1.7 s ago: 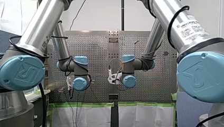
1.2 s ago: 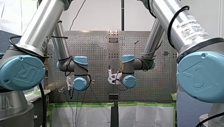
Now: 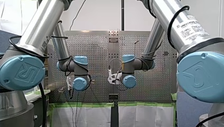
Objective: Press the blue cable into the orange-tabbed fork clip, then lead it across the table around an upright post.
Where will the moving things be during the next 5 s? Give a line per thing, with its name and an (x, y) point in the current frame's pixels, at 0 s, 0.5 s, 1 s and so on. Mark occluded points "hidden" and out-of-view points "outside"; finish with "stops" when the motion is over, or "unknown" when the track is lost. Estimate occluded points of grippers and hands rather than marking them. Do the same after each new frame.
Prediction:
robot's left gripper: (88, 77) (88, 77) (88, 77) (88, 77) (88, 77) (88, 77) (88, 78) (88, 77) (88, 77) (88, 76) (89, 71)
robot's right gripper: (120, 75) (120, 75) (120, 75) (120, 75) (120, 75) (120, 75) (120, 75) (121, 76) (122, 82) (124, 79) (123, 70)

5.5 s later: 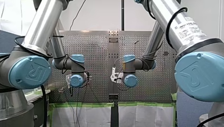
blue cable: (77, 101) (74, 102) (72, 103) (72, 104) stops
robot's left gripper: (87, 75) (82, 80) (78, 84) (80, 88) (82, 89) (80, 86) (79, 86) (80, 86) (80, 89) (80, 83) (80, 83)
robot's right gripper: (123, 76) (124, 77) (123, 81) (125, 87) (126, 91) (125, 91) (126, 94) (125, 94) (126, 94) (126, 92) (129, 90)

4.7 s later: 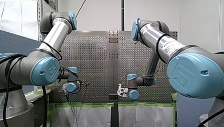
blue cable: (73, 105) (73, 105) (74, 105) (75, 105) (75, 105) (77, 104) stops
robot's left gripper: (80, 83) (80, 83) (77, 83) (76, 85) (77, 90) (79, 91) (81, 85) (81, 84) (81, 88) stops

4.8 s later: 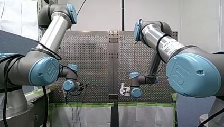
robot's left gripper: (82, 87) (84, 88) (86, 89) (90, 88) (95, 83) (94, 87) (94, 84) (94, 84) (94, 84) (94, 83) (96, 83)

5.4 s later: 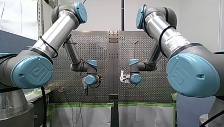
blue cable: (80, 100) (83, 95) (85, 91) (86, 87) (87, 85) (89, 82) (90, 80) (91, 77) (92, 75) (93, 75) (95, 75)
robot's left gripper: (99, 79) (101, 70) (104, 65) (107, 61) (109, 56) (109, 51) (111, 46) (114, 39) (117, 38) (121, 36) (123, 42)
robot's right gripper: (130, 79) (129, 68) (128, 56) (129, 47) (129, 45) (129, 40) (132, 35) (138, 33) (143, 34) (148, 34) (152, 38)

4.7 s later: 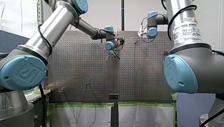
blue cable: (94, 75) (96, 75) (97, 75) (99, 75) (100, 75) (102, 74) (103, 72) (104, 69) (106, 67) (107, 66) (109, 64)
robot's left gripper: (123, 40) (123, 42) (124, 48) (124, 50) (123, 51) (122, 51) stops
robot's right gripper: (149, 35) (153, 41) (152, 54) (153, 60) (153, 66) (155, 72) (159, 74) (161, 82) (164, 87) (166, 89) (166, 94)

